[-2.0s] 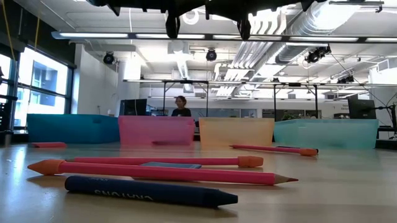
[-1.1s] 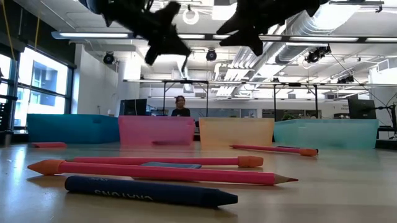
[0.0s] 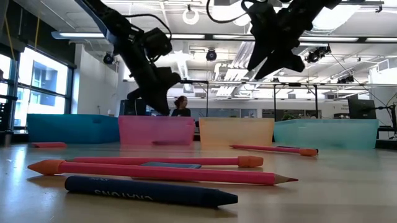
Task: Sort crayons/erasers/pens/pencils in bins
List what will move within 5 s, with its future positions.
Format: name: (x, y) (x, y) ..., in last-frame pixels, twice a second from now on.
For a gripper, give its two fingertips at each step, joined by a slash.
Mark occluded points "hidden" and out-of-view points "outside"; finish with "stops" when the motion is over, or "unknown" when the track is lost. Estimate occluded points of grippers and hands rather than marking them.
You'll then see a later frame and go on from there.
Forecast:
pink pencil with orange cap: (274, 149) (274, 149) (274, 149) (270, 149) (263, 147) (255, 146) (235, 100) (215, 54) (202, 11) hidden hidden
robot's left gripper: (166, 114)/(168, 114) (164, 121)/(167, 121) (166, 108)/(171, 106) (164, 76)/(169, 73) (159, 66)/(163, 62) (152, 67)/(155, 62) (153, 65)/(156, 61) (158, 58)/(159, 52) (175, 33)/(173, 16) outside outside
robot's right gripper: (249, 72)/(256, 79) (259, 96)/(267, 103) (284, 125)/(295, 129) (301, 154)/(313, 155) (311, 157)/(312, 157) (291, 149)/(291, 149) (225, 113)/(226, 113) (208, 54)/(209, 54) (211, 24)/(211, 25) outside outside

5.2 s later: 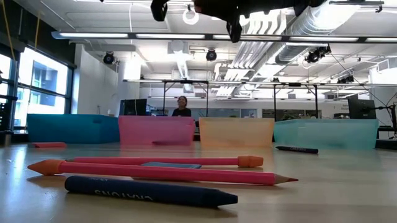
pink pencil with orange cap: hidden hidden hidden (165, 50) (130, 68) (104, 91) hidden hidden hidden hidden hidden
robot's left gripper: outside outside outside (172, 43)/(172, 42) (136, 62)/(136, 62) (111, 86)/(112, 86) (107, 108)/(107, 108) (104, 111)/(108, 112) (107, 106)/(113, 106) (114, 83)/(121, 79) (107, 78)/(113, 74)
robot's right gripper: (196, 6)/(196, 6) (196, 8)/(196, 9) (196, 11)/(197, 18) (203, 39)/(207, 49) (205, 43)/(208, 52) (206, 46)/(209, 55) (207, 47)/(210, 56) (208, 51)/(212, 59) stops

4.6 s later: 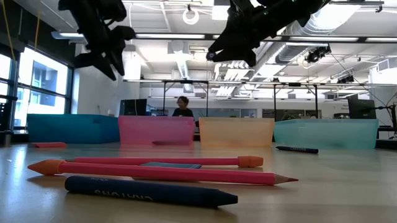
pink eraser: (49, 145) (49, 145) (49, 145) (49, 145) (49, 145) (49, 145) (49, 145) (49, 145) (53, 145) (109, 119) (173, 78)
robot's left gripper: (116, 80)/(123, 76) (101, 79)/(107, 74) (59, 102)/(66, 98) (40, 119)/(49, 117) (48, 125)/(57, 124) (38, 136)/(46, 137) (38, 144)/(46, 146) (39, 148)/(46, 150) (41, 148)/(44, 148) (95, 129)/(97, 127) (175, 78)/(176, 73)
robot's right gripper: (209, 53)/(213, 61) (210, 53)/(213, 61) (212, 56)/(215, 64) (212, 56)/(215, 64) (212, 56)/(215, 64) (212, 56)/(215, 64) (212, 57)/(215, 64) (212, 57)/(215, 64) (213, 52)/(216, 60) (214, 43)/(217, 52) (214, 41)/(217, 52)

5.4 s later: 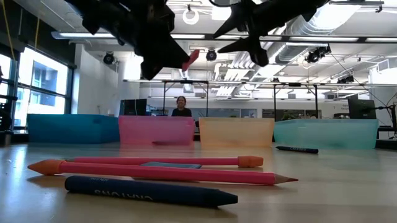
pink eraser: (190, 60) (191, 65) (191, 67) (190, 67) (193, 62) (195, 63) (196, 64) (204, 77) (224, 98) (234, 121) (244, 140)
robot's left gripper: (189, 66)/(189, 62) (189, 71)/(190, 68) (188, 72)/(189, 70) (187, 74)/(187, 73) (193, 65)/(193, 63) (193, 65)/(193, 63) (193, 68)/(193, 66) (191, 70)/(194, 66) (189, 71)/(193, 66) (171, 54)/(175, 50) (160, 59)/(164, 55)
robot's right gripper: (213, 39)/(218, 52) (209, 48)/(216, 60) (196, 53)/(202, 65) (192, 57)/(198, 70) (191, 56)/(198, 69) (193, 58)/(196, 65) (195, 63)/(195, 63) (202, 76)/(202, 76) (220, 95)/(220, 95) (233, 121)/(234, 121) (230, 119)/(236, 123)

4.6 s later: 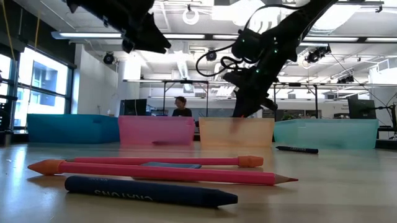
pink eraser: (235, 126) (246, 144) stops
robot's left gripper: (167, 52)/(171, 48) (157, 63)/(161, 59) (152, 68)/(156, 65) (153, 68)/(156, 65) (153, 67)/(157, 64) stops
robot's right gripper: (234, 122)/(235, 122) (231, 118)/(237, 123) (234, 86)/(240, 92) (262, 85)/(270, 93) (326, 85)/(334, 94) outside outside outside outside outside outside

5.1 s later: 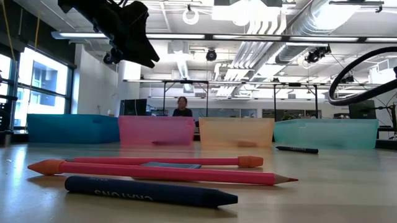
light grey pen: hidden hidden hidden hidden hidden (353, 78) (316, 69) (315, 85) (313, 99) hidden hidden
robot's right gripper: outside outside outside outside outside (346, 76)/(346, 76) (311, 58)/(312, 58) (315, 78)/(316, 78) (308, 102)/(308, 102) (310, 126)/(310, 126) (307, 133)/(312, 132)

